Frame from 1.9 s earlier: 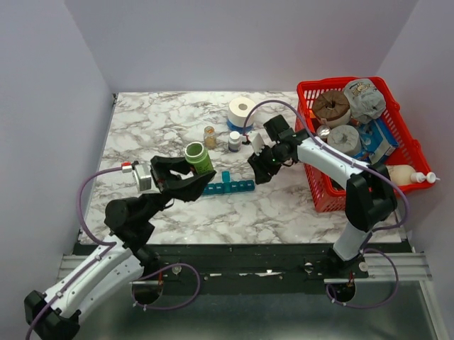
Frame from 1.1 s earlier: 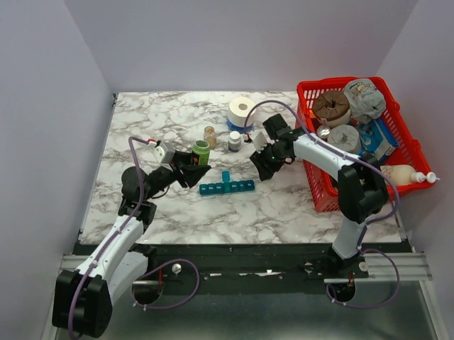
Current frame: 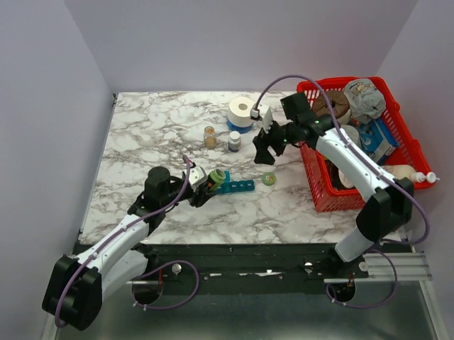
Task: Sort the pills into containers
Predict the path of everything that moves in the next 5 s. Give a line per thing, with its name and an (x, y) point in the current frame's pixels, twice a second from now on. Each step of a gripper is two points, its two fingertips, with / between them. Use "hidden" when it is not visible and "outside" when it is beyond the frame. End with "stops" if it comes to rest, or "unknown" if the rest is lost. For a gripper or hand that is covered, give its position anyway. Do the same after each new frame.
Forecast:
robot's left gripper: (211, 179)/(218, 191) (211, 176)/(217, 188) (210, 186)/(215, 197) (209, 186)/(215, 198) (208, 187)/(213, 198) (206, 188)/(211, 199) (206, 187)/(210, 199) stops
robot's right gripper: (255, 162)/(263, 146) (257, 169)/(261, 152) (270, 158)/(278, 144) (274, 151)/(282, 137) stops

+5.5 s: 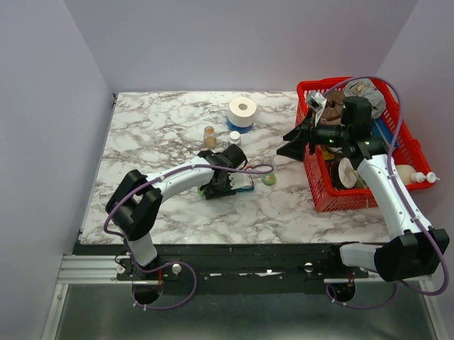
green pill bottle: (211, 188) (211, 188) (211, 188) (211, 188) (212, 188) (212, 188) (213, 187) (214, 187) (213, 188) hidden (210, 176)
robot's left gripper: (207, 184)/(209, 197) (207, 183)/(209, 196) (208, 183)/(210, 196) (208, 182)/(209, 194) (208, 181)/(210, 194) (209, 182)/(210, 194) (210, 181)/(211, 194) (210, 181)/(211, 194) (208, 182)/(209, 195) (207, 181)/(211, 194) (205, 173)/(215, 185)

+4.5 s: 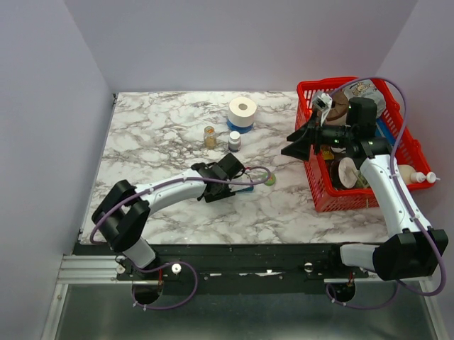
green pill bottle: hidden (210, 176) (199, 168) (200, 159) (211, 178) (214, 187) stops
robot's left gripper: (207, 182)/(210, 195) (206, 174)/(215, 186) (199, 160)/(211, 171) (202, 153)/(213, 164) (206, 178)/(213, 189) (208, 186)/(212, 198) (206, 186)/(210, 198) (207, 182)/(211, 195) (206, 184)/(208, 196) (207, 181)/(209, 194) (208, 180)/(209, 193)

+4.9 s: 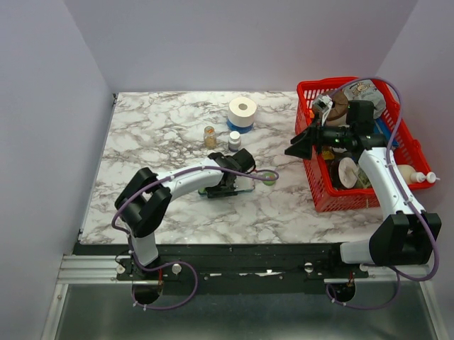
green pill bottle: (212, 189) hidden hidden hidden hidden hidden hidden hidden (196, 148) (204, 159) (215, 184)
robot's left gripper: (207, 181)/(208, 194) (209, 180)/(210, 193) (208, 180)/(208, 193) (209, 180)/(208, 193) (209, 179)/(208, 193) (208, 180)/(208, 193) (204, 182)/(206, 194) (203, 170)/(211, 181) (202, 149)/(208, 156) (200, 162)/(208, 172) (207, 187)/(213, 198)

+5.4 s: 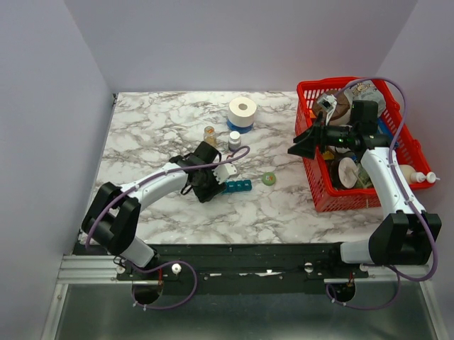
green pill bottle: (213, 186) (211, 188) (211, 190) hidden hidden hidden hidden hidden (200, 168) (200, 158) (208, 172)
robot's left gripper: (205, 189)/(210, 200) (205, 186)/(210, 198) (206, 185)/(209, 197) (206, 182)/(208, 195) (207, 183)/(207, 196) (207, 180)/(207, 193) (209, 179)/(208, 192) (205, 180)/(205, 193) (197, 171)/(207, 181) (202, 160)/(210, 167) (202, 182)/(211, 191)

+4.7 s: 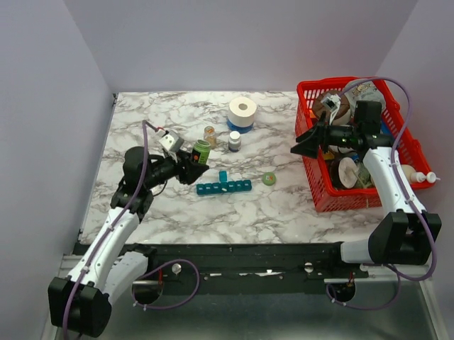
green pill bottle: (200, 153) (213, 184) hidden hidden hidden hidden hidden hidden hidden hidden hidden
robot's left gripper: (199, 157)/(208, 165) (201, 189)/(208, 199) (202, 183)/(207, 195) (206, 183)/(210, 196) (206, 183)/(208, 196) (207, 180)/(207, 193) (208, 179)/(207, 192) (207, 180)/(205, 193) (205, 178)/(204, 191) (202, 179)/(205, 192) (206, 178)/(214, 190)

